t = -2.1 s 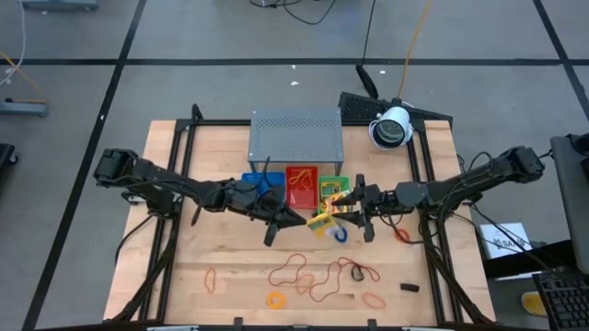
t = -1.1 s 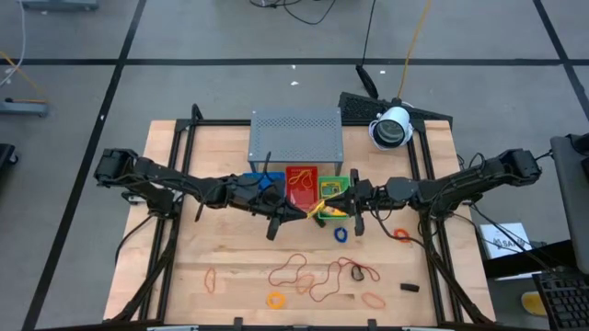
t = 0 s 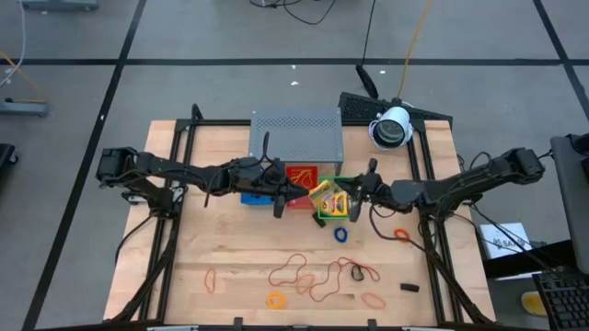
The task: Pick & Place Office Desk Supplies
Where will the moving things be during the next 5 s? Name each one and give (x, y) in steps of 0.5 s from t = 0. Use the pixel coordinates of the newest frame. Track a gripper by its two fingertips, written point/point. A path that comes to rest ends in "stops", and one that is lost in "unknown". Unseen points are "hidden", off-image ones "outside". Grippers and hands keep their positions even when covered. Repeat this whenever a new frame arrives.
yellow packet: (324, 194) (323, 204) (322, 207) (324, 209) (325, 204) (326, 199) (329, 188) (336, 180) (338, 184) (337, 191) (336, 198)
robot's left gripper: (309, 192)/(309, 192) (309, 197)/(309, 197) (309, 208)/(309, 208) (309, 208)/(309, 208) (310, 201)/(310, 201) (312, 194)/(311, 197) (311, 192)/(310, 202) stops
robot's right gripper: (334, 181)/(334, 181) (333, 195)/(333, 194) (332, 210)/(332, 198) (331, 206)/(331, 193) (330, 202)/(330, 200) (330, 196)/(331, 195) (338, 184)/(339, 183) (343, 180)/(343, 179) (349, 185)/(350, 184) (345, 189)/(348, 188) (338, 194)/(344, 190)

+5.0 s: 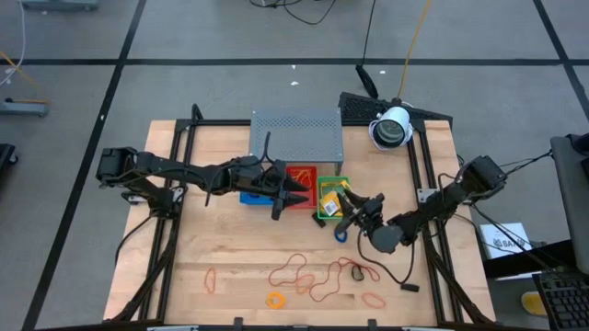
robot's left gripper: (308, 190)/(308, 199) (305, 219)/(302, 229) (284, 252)/(284, 263) (280, 262)/(282, 272) (280, 262)/(282, 272) (278, 263)/(279, 274) (274, 262)/(275, 269) (280, 270)/(280, 270) (285, 273)/(285, 278) (281, 270)/(281, 278) (279, 271)/(279, 271)
robot's right gripper: (338, 194)/(344, 190) (338, 216)/(339, 208) (347, 232)/(345, 223) (344, 222)/(343, 214) stops

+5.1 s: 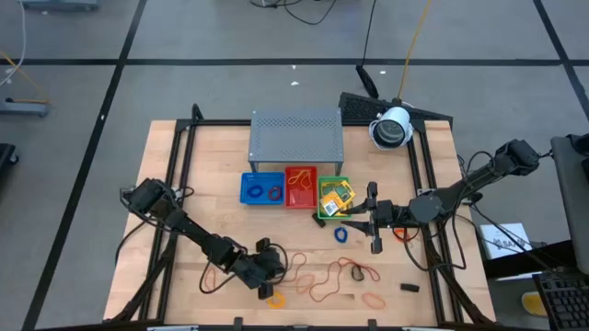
short red elastic loop: (288, 270) (292, 242) (295, 213) (298, 190) (298, 189) (297, 188) (298, 189) stops
robot's left gripper: (279, 271)/(279, 271) (299, 244)/(299, 244) (294, 203)/(294, 203) (300, 180)/(300, 180) (299, 181)/(299, 181) (299, 181)/(299, 181) (297, 174)/(299, 182) (302, 223)/(301, 235) (305, 270)/(303, 282) (301, 271)/(300, 283) (297, 268)/(296, 280)

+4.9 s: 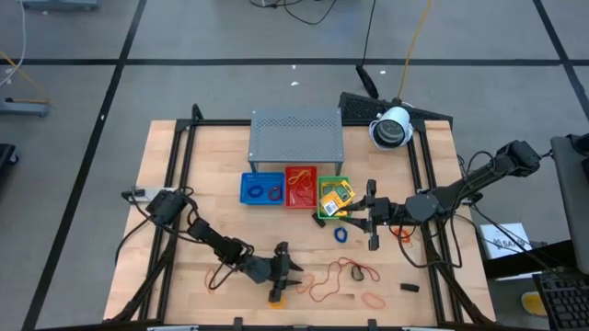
pink rubber band: (305, 283) (305, 282) (305, 281) (305, 280) (305, 280) (307, 280) (312, 269) (306, 226) (303, 184) (301, 191) (299, 196)
robot's left gripper: (297, 269)/(296, 281) (297, 271)/(297, 272) (304, 276)/(304, 276) (302, 276)/(301, 279) (298, 272)/(297, 277) (302, 276)/(302, 277) (318, 268)/(318, 268) (307, 209)/(307, 209) (302, 177)/(302, 178) (302, 178)/(303, 184) (301, 175)/(304, 189)

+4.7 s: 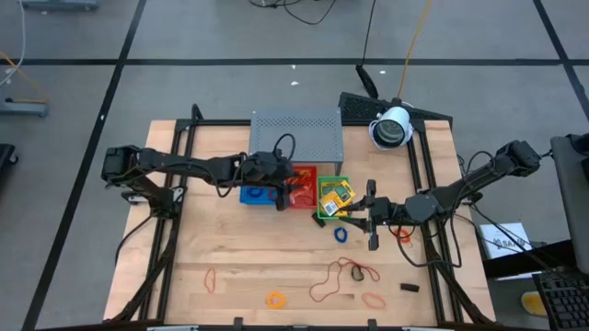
yellow-orange hair tie: (275, 300) (275, 300) (275, 300) (275, 300) (277, 299) (295, 262) (287, 219) (270, 193) (262, 183) (263, 182) hidden
robot's left gripper: (301, 176)/(303, 186) (306, 190)/(307, 204) (294, 278)/(289, 290) (282, 292)/(279, 304) (280, 291)/(280, 294) (300, 260)/(300, 261) (291, 209)/(291, 210) (262, 183)/(262, 183) (260, 182)/(262, 186) (267, 181)/(276, 192) (273, 183)/(282, 194)

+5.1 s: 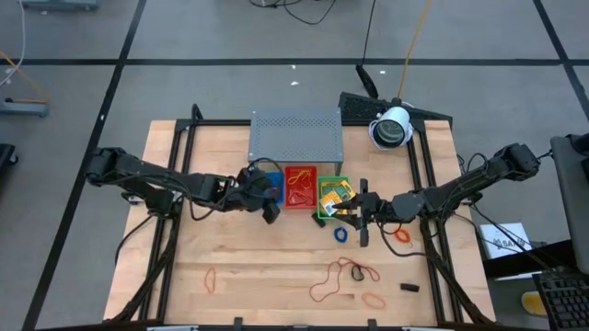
robot's left gripper: (274, 186)/(283, 197) (297, 219)/(300, 235) (313, 253)/(312, 269) (320, 269)/(319, 285) (324, 272)/(323, 288) (319, 271)/(318, 286) (316, 272)/(315, 287) (314, 272)/(312, 288) (313, 269)/(311, 283) (313, 281)/(313, 281) (325, 272)/(325, 272)
robot's right gripper: (332, 214)/(332, 208) (333, 216)/(333, 210) (333, 231)/(332, 224) stops

